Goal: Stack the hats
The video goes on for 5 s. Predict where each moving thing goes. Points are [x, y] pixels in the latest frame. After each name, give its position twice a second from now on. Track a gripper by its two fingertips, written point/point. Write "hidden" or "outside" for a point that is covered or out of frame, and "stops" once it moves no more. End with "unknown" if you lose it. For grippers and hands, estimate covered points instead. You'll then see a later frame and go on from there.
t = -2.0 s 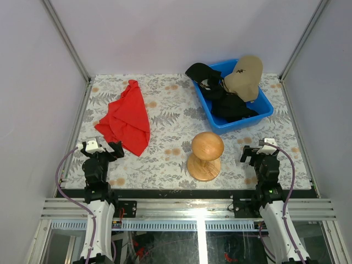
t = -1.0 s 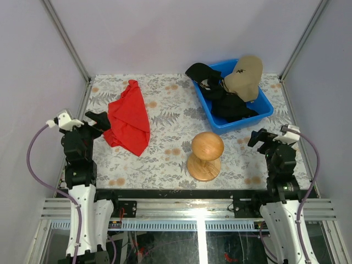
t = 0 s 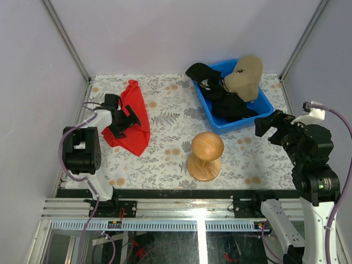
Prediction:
red cloth: [127, 121] [126, 106] [126, 99] stops
wooden hat stand: [206, 157] [206, 157] [206, 157] [206, 157] [206, 157] [205, 156] [198, 152] [180, 137] [177, 134] stops
robot's left gripper: [125, 135]/[139, 124] [122, 113]/[136, 105] [119, 100]/[134, 92] [138, 96]/[154, 87] [139, 115]/[151, 103] [142, 115]/[153, 103] [140, 113]/[152, 101] [134, 132]/[147, 120] [130, 142]/[144, 128] [137, 129]/[147, 115] [141, 121]/[152, 109]
robot's right gripper: [256, 118]/[276, 124] [244, 117]/[263, 121] [235, 133]/[252, 139] [232, 164]/[241, 169] [224, 170]/[230, 177] [216, 170]/[221, 177] [207, 166]/[211, 172] [190, 147]/[195, 154] [197, 143]/[204, 150] [209, 101]/[227, 107] [233, 65]/[250, 71]

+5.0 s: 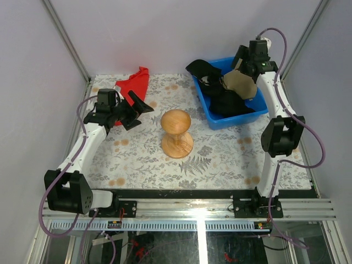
tan cap: [244, 77] [244, 77] [243, 77] [241, 77] [240, 74] [235, 69] [218, 77] [221, 82] [209, 86] [196, 89] [196, 84]
robot's left gripper: [141, 121]/[152, 109] [140, 117]/[151, 105] [139, 113]/[151, 101] [140, 113]/[151, 100] [140, 111]/[151, 99] [144, 111]/[152, 98] [147, 110]/[152, 95] [181, 95]/[183, 75] [200, 105]/[201, 82] [194, 102]/[193, 78] [183, 93]/[183, 76]
robot's right gripper: [235, 66]/[251, 72] [256, 57]/[270, 66] [252, 64]/[261, 73] [253, 64]/[255, 66] [253, 63]/[253, 63] [262, 34]/[262, 34] [242, 48]/[242, 48] [239, 54]/[239, 54] [226, 56]/[226, 56] [210, 63]/[210, 63] [215, 75]/[215, 75]

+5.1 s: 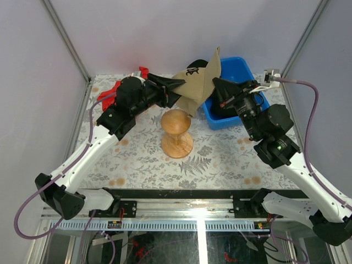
tan cap: [196, 83] [193, 79] [182, 76] [180, 76] [180, 80] [178, 81] [170, 90] [166, 111] [178, 125] [183, 132] [182, 132]
robot's left gripper: [183, 89]/[183, 80] [180, 74]/[180, 73] [173, 61]/[173, 60] [170, 67]/[170, 66] [170, 70]/[171, 70] [171, 71]/[171, 71] [134, 78]/[137, 75] [117, 88]/[122, 82] [120, 93]/[125, 87] [121, 94]/[126, 88] [124, 96]/[129, 90]
robot's right gripper: [215, 78]/[215, 78] [209, 91]/[211, 91] [212, 102]/[221, 101] [217, 79]/[224, 83] [207, 83]/[210, 90] [199, 86]/[200, 88] [192, 92]/[192, 92] [186, 111]/[186, 111] [205, 125]/[205, 125] [206, 136]/[206, 137] [206, 140]/[212, 145]

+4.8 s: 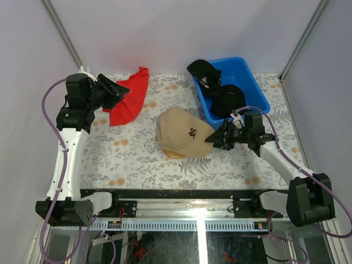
black cap with gold logo: [226, 101] [226, 101] [226, 101] [226, 101] [226, 101] [229, 87] [230, 70] [212, 68] [194, 70] [194, 75] [193, 75]
robot's left gripper: [123, 95]/[128, 89] [128, 103]/[133, 97] [130, 108]/[135, 102] [130, 108]/[135, 103] [130, 108]/[135, 102] [129, 103]/[134, 98] [139, 91]/[144, 84] [170, 93]/[175, 85] [184, 88]/[189, 77] [186, 84]/[190, 73] [182, 91]/[188, 80]
robot's right gripper: [206, 140]/[210, 145] [213, 124]/[220, 128] [216, 107]/[226, 111] [224, 98]/[238, 102] [225, 103]/[238, 107] [232, 105]/[232, 105] [233, 72]/[233, 72] [220, 69]/[220, 69] [198, 71]/[198, 71] [192, 82]/[192, 82] [194, 77]/[194, 77]

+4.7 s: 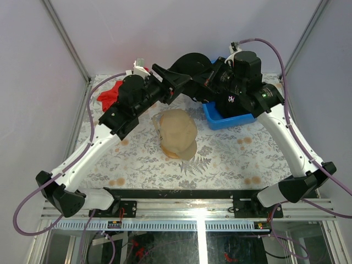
black cap with gold logo: [194, 76] [192, 74] [188, 80] [185, 86] [177, 83] [186, 86] [193, 94] [194, 98] [186, 90] [182, 89] [180, 92]
robot's left gripper: [184, 87]/[189, 76] [184, 91]/[190, 81] [182, 87]/[189, 75] [182, 78]/[183, 78] [168, 69]/[168, 69] [173, 65]/[172, 65] [179, 74]/[178, 74] [181, 81]/[181, 81] [124, 79]/[124, 70] [131, 112]/[133, 107] [147, 123]/[152, 117]
robot's right gripper: [194, 78]/[194, 78] [194, 76]/[194, 76] [188, 84]/[188, 84] [183, 85]/[186, 87] [212, 79]/[219, 84] [215, 82]/[213, 91] [215, 81]/[209, 90] [207, 88]/[207, 88] [209, 77]/[209, 77] [198, 84]/[198, 84] [201, 82]/[201, 82]

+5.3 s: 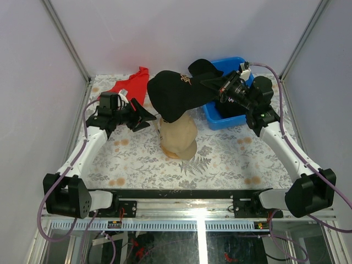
wooden hat stand: [177, 134] [177, 134] [178, 134] [178, 134] [178, 135] [178, 137] [178, 139] stops
tan cap: [178, 134] [179, 133] [182, 131] [184, 131] [186, 133] [187, 137] [188, 140] [188, 140] [188, 140] [188, 142] [188, 143]
black cap with gold logo: [178, 94] [176, 100] [170, 110] [169, 117] [174, 122] [180, 126] [183, 132] [183, 132] [183, 132] [184, 134] [185, 135]
robot's left gripper: [151, 124]/[156, 118] [160, 125]/[161, 124] [156, 139]/[157, 139] [157, 137]/[158, 137] [157, 137]/[157, 137] [155, 139]/[156, 139] [155, 140]/[155, 140] [151, 133]/[153, 131] [156, 139]/[160, 136] [160, 140]/[163, 138] [162, 142]/[163, 141]
robot's right gripper: [201, 82]/[201, 82] [200, 87]/[200, 87] [193, 98]/[193, 98] [189, 109]/[189, 109] [192, 114]/[192, 114] [202, 121]/[202, 121] [204, 126]/[204, 126] [203, 125]/[203, 125] [203, 125]/[203, 125] [203, 125]/[203, 125] [205, 130]/[205, 130]

